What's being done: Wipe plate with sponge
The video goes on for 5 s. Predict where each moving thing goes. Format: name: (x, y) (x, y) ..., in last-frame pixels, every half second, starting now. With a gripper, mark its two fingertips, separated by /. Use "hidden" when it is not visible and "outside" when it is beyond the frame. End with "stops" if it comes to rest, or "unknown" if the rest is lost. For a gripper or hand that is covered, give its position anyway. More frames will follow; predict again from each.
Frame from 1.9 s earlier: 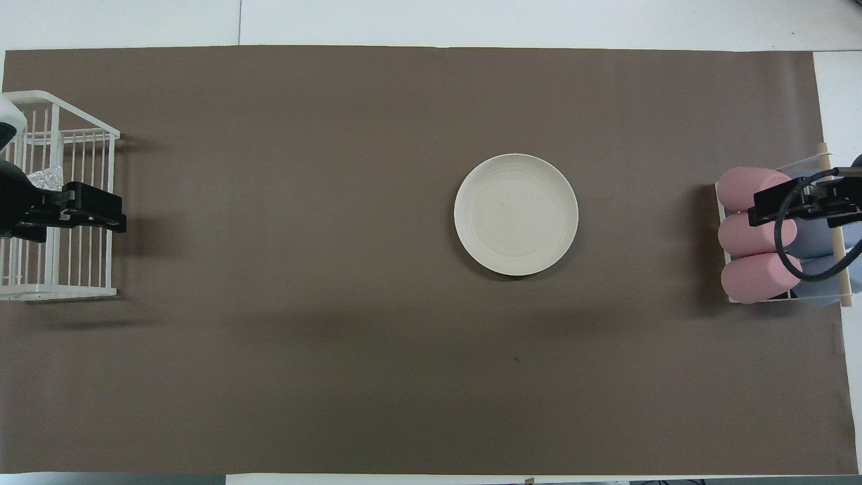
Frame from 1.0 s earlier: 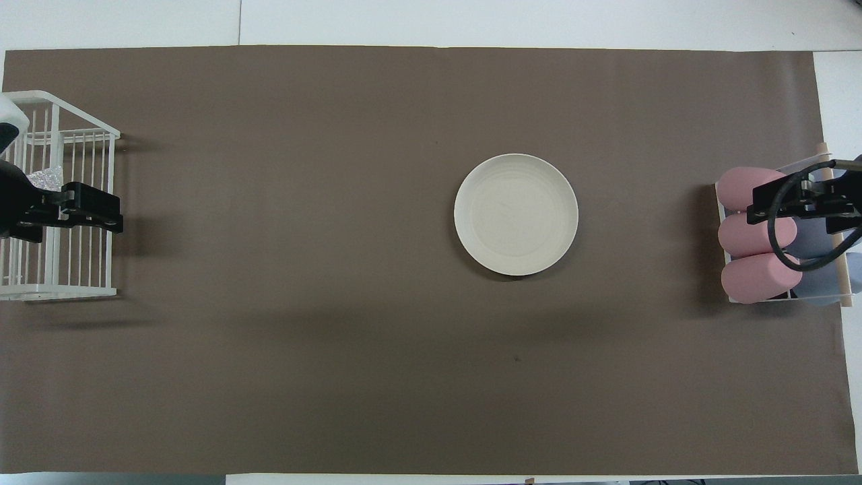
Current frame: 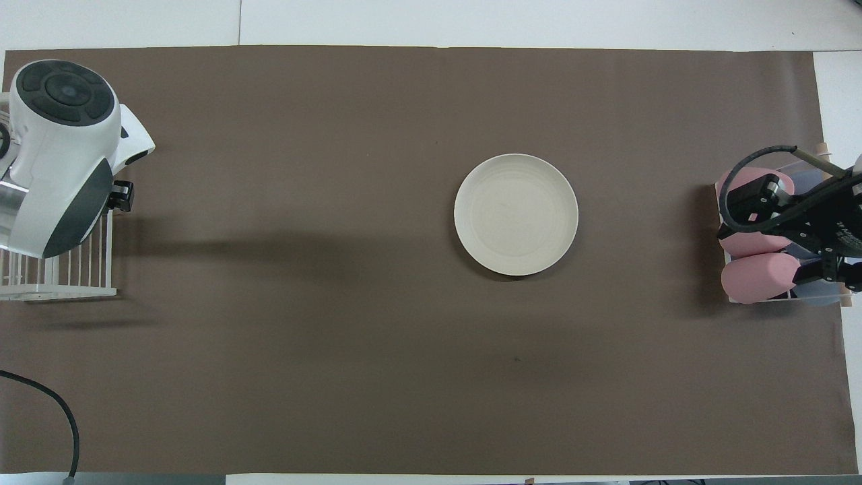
silver mesh sponge: hidden hidden hidden hidden (67, 225) (146, 225) (229, 212) (300, 266) (355, 293) (400, 309) (409, 311)
robot's left gripper: (100, 205)/(27, 191) (85, 204)/(19, 183) (62, 210)/(20, 199) (40, 204)/(36, 203) (42, 198)/(38, 198) (133, 210)/(130, 212) (212, 192)/(210, 195) (277, 260)/(276, 261) (325, 298)/(325, 298) (375, 311)/(375, 312) (384, 318)/(384, 318)
robot's right gripper: (796, 272)/(725, 231) (747, 292)/(684, 238) (706, 307)/(655, 242) (653, 322)/(615, 249) (650, 322)/(615, 247) (635, 330)/(596, 256) (641, 328)/(600, 255) (619, 339)/(586, 262) (617, 342)/(585, 264) (527, 339)/(516, 257) (448, 366)/(446, 287)

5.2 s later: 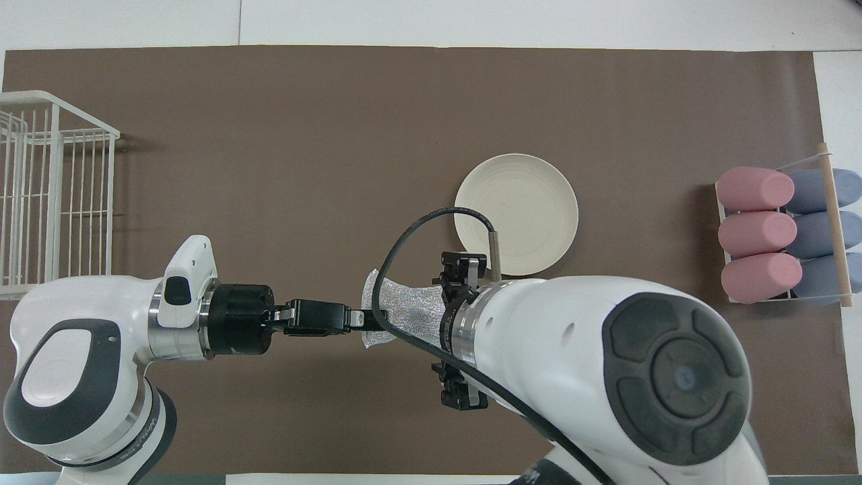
silver mesh sponge: (409, 311) (408, 311) (405, 315) (402, 319) (401, 322) (403, 330) (459, 282) (489, 270) (508, 260) (529, 247) (498, 247)
robot's left gripper: (383, 318)/(383, 318) (381, 316)/(381, 317) (379, 315)/(379, 316) (380, 320)/(380, 320) (381, 321)/(381, 324) (354, 319)/(345, 331) (296, 308)/(271, 318) (258, 312)/(218, 314) (247, 315)/(203, 314) stops
robot's right gripper: (442, 361)/(442, 284) (438, 363)/(439, 289) (430, 358)/(430, 300) (425, 330)/(425, 321) (425, 329)/(425, 323) (432, 331)/(431, 325) (491, 273)/(488, 268) (510, 262)/(509, 258) (530, 251)/(528, 247) (544, 240)/(542, 236) (505, 242)/(504, 239)

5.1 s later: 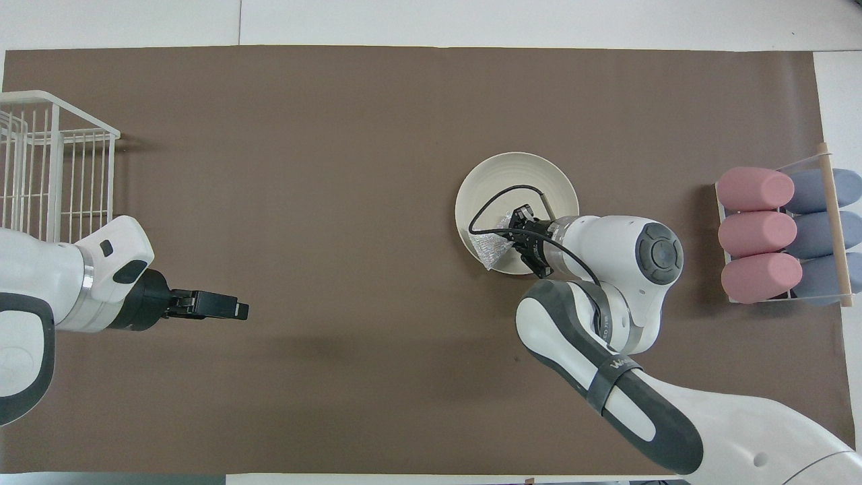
silver mesh sponge: (494, 247) (517, 235) (537, 227) (508, 236) (485, 249) (502, 268) (513, 313) (471, 354) (458, 356) (448, 351) (449, 350)
robot's left gripper: (243, 310)/(198, 310) (242, 309)/(198, 309) (242, 309)/(198, 309) (242, 309)/(198, 309) (240, 309)/(194, 309) (252, 298)/(211, 307) (267, 254)/(251, 287) (301, 236)/(298, 284) (370, 250)/(362, 305) (423, 283)/(407, 337) (439, 303)/(425, 340)
robot's right gripper: (509, 240)/(508, 236) (535, 226)/(533, 222) (552, 217)/(550, 214) (518, 229)/(517, 225) (499, 241)/(497, 237) (531, 257)/(528, 253) (557, 309)/(554, 303) (501, 357)/(498, 351) (497, 351)/(495, 345) (481, 349)/(479, 342) (481, 349)/(479, 342)

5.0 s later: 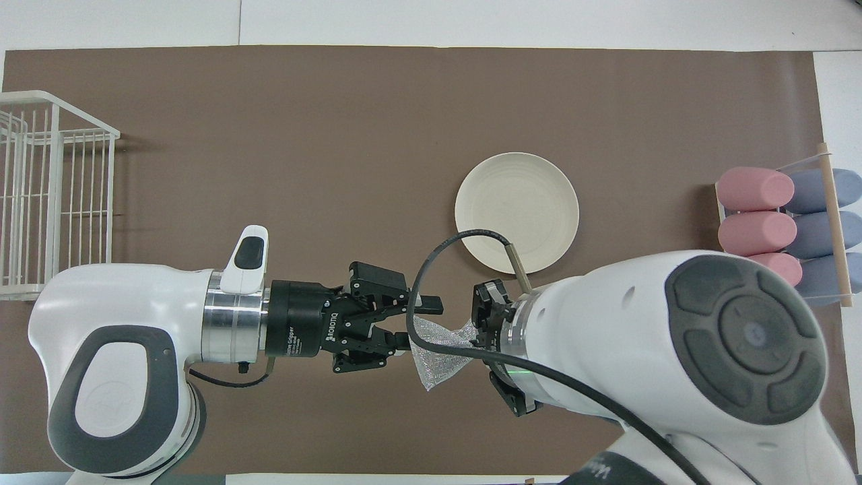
silver mesh sponge: (448, 350) (450, 347) (438, 339) (382, 316) (285, 293) (184, 273) hidden hidden hidden hidden hidden
robot's left gripper: (439, 302)/(425, 340) (439, 328)/(438, 331) (430, 324)/(429, 327) (363, 296)/(362, 298) (266, 277)/(264, 279) (187, 259)/(184, 260) (85, 220)/(81, 220) (3, 174)/outside (27, 166)/(23, 166) (30, 165)/(26, 165) (36, 165)/(22, 165)
robot's right gripper: (481, 349)/(479, 342) (482, 348)/(480, 342) (500, 370)/(478, 315) (597, 340)/(541, 288) (709, 291)/(641, 264) (770, 236)/(697, 233) (766, 218)/(694, 219) (780, 218)/(707, 218) (808, 215)/(734, 220) stops

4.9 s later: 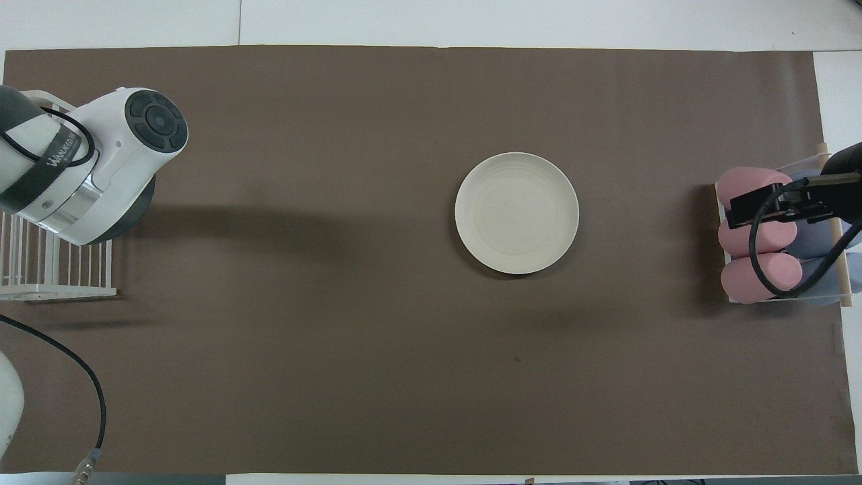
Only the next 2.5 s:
robot's left gripper: (31, 165)/(25, 165) (68, 166)/(2, 162) (92, 163)/(19, 169) (112, 165)/(41, 185) (112, 216)/(38, 235) (126, 233)/(54, 242)

